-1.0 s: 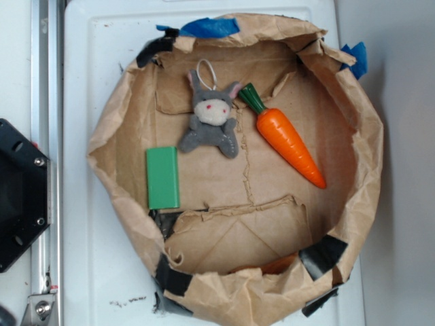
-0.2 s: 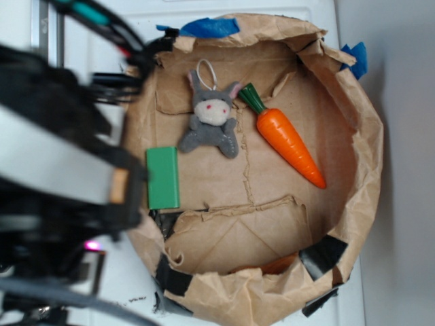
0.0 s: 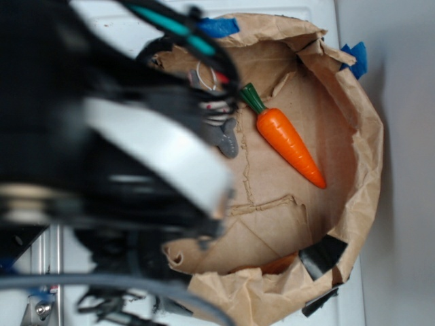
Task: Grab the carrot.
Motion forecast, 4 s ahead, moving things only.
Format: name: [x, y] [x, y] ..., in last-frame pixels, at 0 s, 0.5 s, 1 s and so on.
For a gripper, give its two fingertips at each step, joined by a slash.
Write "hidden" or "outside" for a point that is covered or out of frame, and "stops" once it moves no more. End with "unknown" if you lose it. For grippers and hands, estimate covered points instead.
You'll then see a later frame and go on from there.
orange toy carrot: [284, 137] [284, 137] [284, 137] [284, 137] [285, 138] [282, 139] [265, 141] [215, 165] [187, 165]
robot's right gripper: [166, 163]/[138, 258] [253, 123]/[218, 195] [274, 108]/[243, 166] [300, 116]/[272, 169] [302, 125]/[275, 175] [299, 136]/[280, 175] [288, 134]/[273, 174] [235, 152]/[239, 209] [205, 140]/[220, 195]

